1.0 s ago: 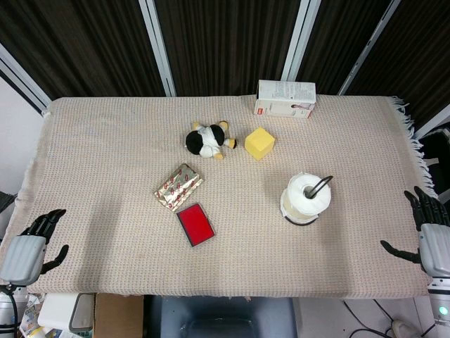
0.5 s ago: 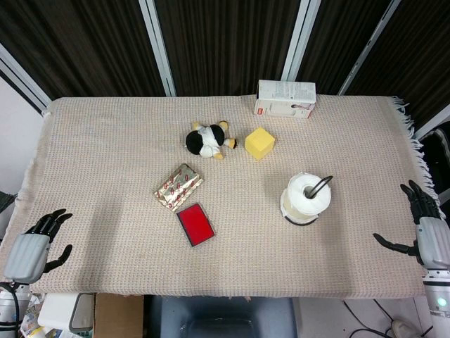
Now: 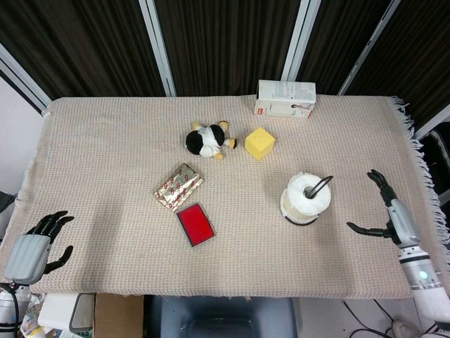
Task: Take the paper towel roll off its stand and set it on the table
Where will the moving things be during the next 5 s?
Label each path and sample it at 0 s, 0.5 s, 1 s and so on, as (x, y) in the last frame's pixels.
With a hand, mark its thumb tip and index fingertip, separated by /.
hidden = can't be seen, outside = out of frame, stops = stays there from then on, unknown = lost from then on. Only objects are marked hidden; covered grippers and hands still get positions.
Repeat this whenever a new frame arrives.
white paper towel roll: (304, 198) (304, 198) (304, 197) (303, 198) (304, 198) (309, 195) (314, 187) (321, 176) (340, 178) (374, 198) (359, 206)
right robot hand: (347, 223)/(368, 173) (319, 214)/(333, 168) (305, 212)/(317, 168) (297, 208)/(309, 164) (296, 209)/(307, 169) (302, 201)/(310, 173) (306, 198)/(314, 165) (311, 191)/(322, 153) (333, 197)/(347, 153) (365, 211)/(381, 174) (353, 214)/(364, 183)

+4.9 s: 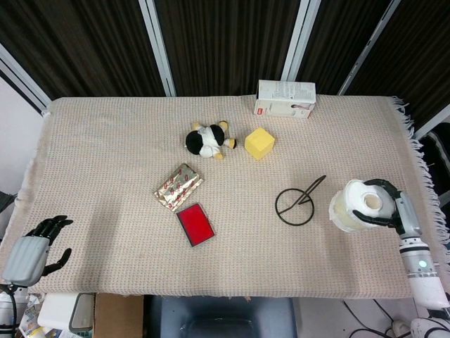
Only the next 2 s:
white paper towel roll: (361, 206) (353, 209) stops
right robot hand: (354, 211)/(364, 183) (348, 226)/(362, 184) (364, 225)/(391, 174) (394, 223)/(431, 173) (399, 229)/(436, 182)

